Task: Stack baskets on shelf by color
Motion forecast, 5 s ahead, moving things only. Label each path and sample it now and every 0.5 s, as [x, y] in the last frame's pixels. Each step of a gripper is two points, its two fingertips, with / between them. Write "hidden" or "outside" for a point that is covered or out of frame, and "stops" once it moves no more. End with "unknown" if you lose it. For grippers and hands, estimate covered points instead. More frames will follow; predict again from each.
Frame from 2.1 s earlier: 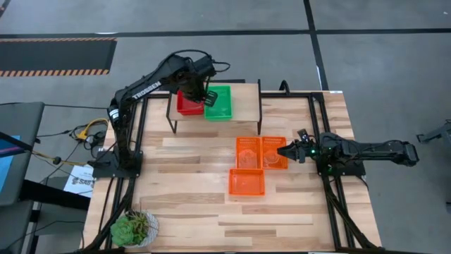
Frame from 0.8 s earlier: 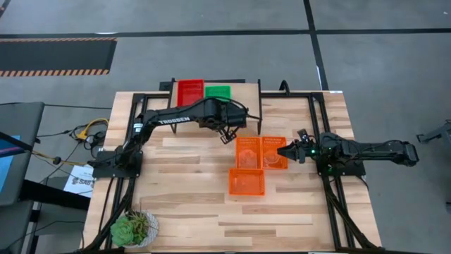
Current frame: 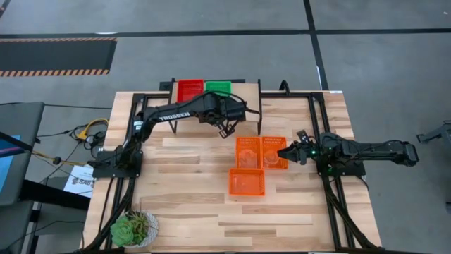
orange plastic basket: [248, 153] [248, 153] [248, 153] [248, 153] [248, 153] [248, 153] [248, 153] [252, 142] [256, 131] [260, 119] [252, 88]
robot's left gripper: [217, 114]/[217, 114] [216, 112]/[216, 112] [227, 133]/[227, 134] [233, 149]/[242, 154] [233, 151]/[242, 153] [231, 152]/[240, 153] [235, 153]/[237, 154] [242, 150]/[242, 150] [240, 147]/[240, 147] [245, 119]/[245, 119] [239, 90]/[239, 90]

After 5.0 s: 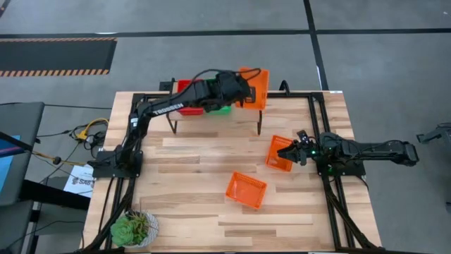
orange plastic basket: [252, 88] [251, 88] [250, 92] [247, 97] stops
robot's left gripper: [239, 90]/[239, 90] [238, 88]/[238, 88] [238, 90]/[238, 90] [237, 94]/[239, 94] [235, 94]/[239, 94] [229, 91]/[240, 93] [243, 108]/[253, 112] [241, 130]/[251, 136] [228, 141]/[238, 148] [216, 134]/[227, 141] [214, 135]/[223, 141]
robot's right gripper: [278, 155]/[278, 152] [278, 155]/[278, 152] [278, 155]/[278, 152] [278, 155]/[278, 152] [278, 155]/[278, 152] [278, 155]/[278, 152] [286, 154]/[284, 149] [303, 149]/[307, 145] [289, 153]/[291, 150] [267, 160]/[268, 158] [298, 158]/[300, 155]

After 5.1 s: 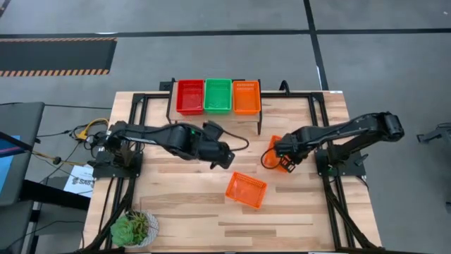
orange plastic basket: [280, 154] [277, 153] [261, 148] [252, 151] [243, 155] [240, 156] [232, 159] [220, 163] [213, 164] [205, 166] [208, 167]
robot's left gripper: [215, 140]/[224, 146] [206, 154]/[214, 157] [210, 155]/[217, 156] [215, 150]/[221, 150] [215, 146]/[221, 146] [214, 138]/[221, 139] [213, 134]/[219, 134] [211, 142]/[218, 144] [201, 154]/[207, 158] [195, 156]/[201, 160] [198, 161]/[200, 163]
robot's right gripper: [297, 158]/[299, 155] [291, 161]/[294, 159] [268, 167]/[270, 164] [286, 140]/[289, 138] [263, 152]/[265, 149] [257, 148]/[258, 144] [258, 147]/[259, 144] [233, 153]/[234, 149] [243, 142]/[244, 138] [245, 143]/[246, 140] [246, 144]/[247, 140]

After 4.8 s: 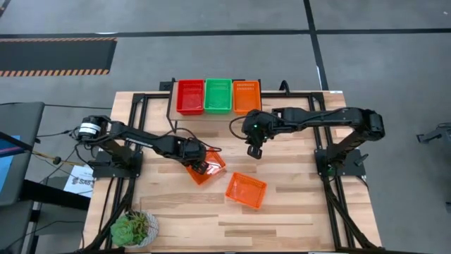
orange plastic basket: [205, 166] [211, 166] [218, 162] [225, 130] [232, 99] [239, 81] [247, 83] [248, 86] [249, 90] [249, 92] [249, 93]
robot's left gripper: [194, 161]/[200, 165] [200, 161]/[201, 161] [207, 159]/[207, 159] [226, 131]/[226, 131] [219, 89]/[219, 89] [226, 79]/[226, 79] [234, 83]/[234, 83] [235, 85]/[235, 85] [236, 88]/[236, 88] [237, 93]/[238, 93] [236, 92]/[238, 92]
robot's right gripper: [246, 144]/[247, 140] [246, 144]/[247, 141] [256, 143]/[257, 139] [274, 124]/[276, 120] stops

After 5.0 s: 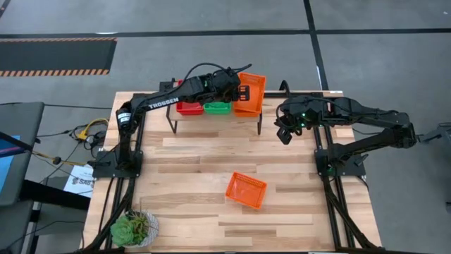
robot's left gripper: [236, 92]/[238, 92] [237, 93]/[238, 93] [237, 94]/[239, 94] [232, 95]/[235, 95] [230, 89]/[240, 89] [234, 129]/[241, 138] [245, 167]/[246, 178] [247, 175]/[246, 185] [248, 171]/[247, 181] [246, 171]/[244, 178] [242, 175]/[242, 175]
robot's right gripper: [274, 124]/[277, 121] [274, 124]/[277, 121] [274, 124]/[277, 121] [274, 124]/[277, 121] [275, 124]/[277, 121] [278, 126]/[280, 123] [280, 127]/[282, 124] stops

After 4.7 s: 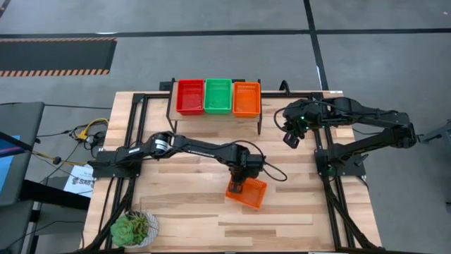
orange plastic basket: [246, 190] [244, 177] [242, 165] [246, 131] [249, 97] [250, 85] [249, 87] [248, 88] [249, 94] [247, 98] [247, 98]
robot's left gripper: [244, 175]/[243, 178] [243, 171]/[243, 171] [229, 159]/[229, 159] [243, 116]/[243, 116] [235, 86]/[235, 86] [236, 93]/[236, 93] [236, 96]/[236, 96] [237, 97]/[237, 97] [236, 97]/[238, 97] [236, 94]/[241, 94] [241, 88]/[246, 88]
robot's right gripper: [282, 129]/[284, 125] [282, 129]/[284, 125] [287, 126]/[289, 122] [290, 120]/[292, 116] stops

